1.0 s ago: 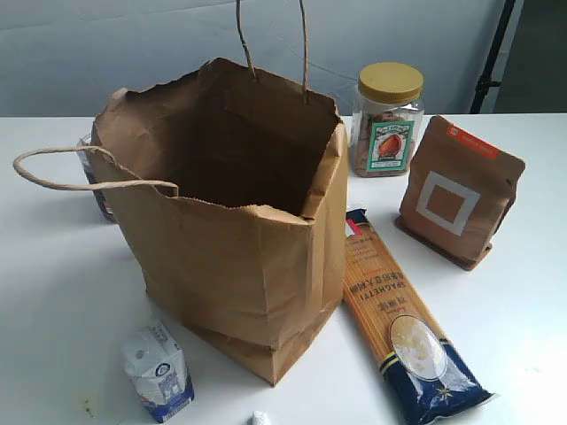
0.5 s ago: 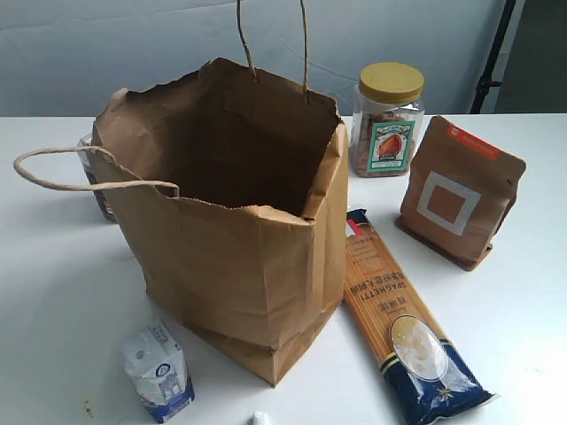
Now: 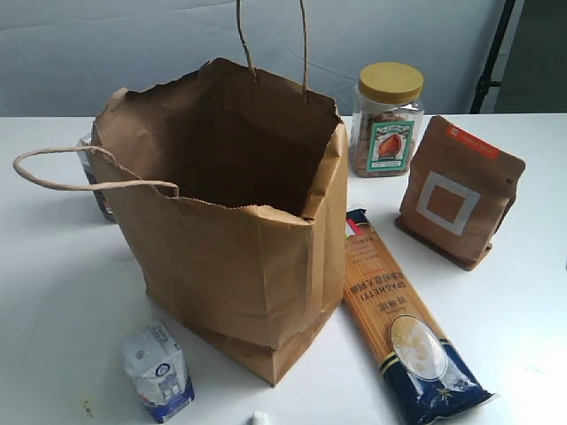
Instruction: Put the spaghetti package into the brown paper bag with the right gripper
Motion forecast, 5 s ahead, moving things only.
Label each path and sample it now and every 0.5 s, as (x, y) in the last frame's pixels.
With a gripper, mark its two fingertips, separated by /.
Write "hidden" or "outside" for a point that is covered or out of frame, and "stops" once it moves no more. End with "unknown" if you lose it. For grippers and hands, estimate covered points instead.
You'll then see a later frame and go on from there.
spaghetti package: (403, 319) (403, 319) (419, 310) (436, 302) (472, 219) (454, 54) (311, 6) (261, 78) (256, 131) hidden hidden
brown paper bag with handles: (230, 215) (230, 215) (227, 215) (224, 214) (222, 214) (222, 214) (222, 214) (231, 215) (239, 217) (249, 226) (249, 226)
robot's right gripper: outside (362, 288)/(419, 275) (355, 310)/(408, 293) (388, 308)/(414, 302) (440, 209)/(472, 206) outside outside (225, 47)/(256, 38) (224, 113)/(268, 96) (242, 62)/(253, 59) (554, 137)/(554, 137)

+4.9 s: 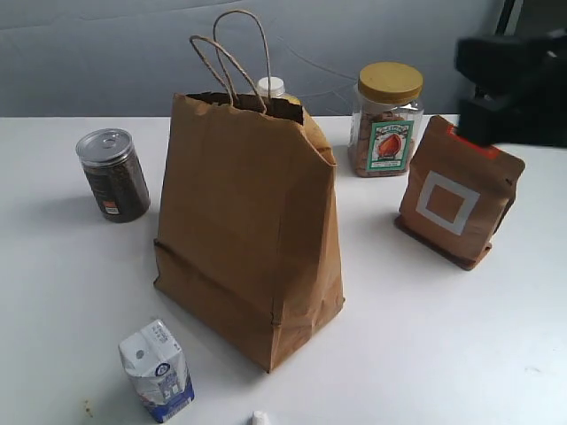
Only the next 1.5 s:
robot's right gripper: (484, 66)/(484, 66) outside outside outside

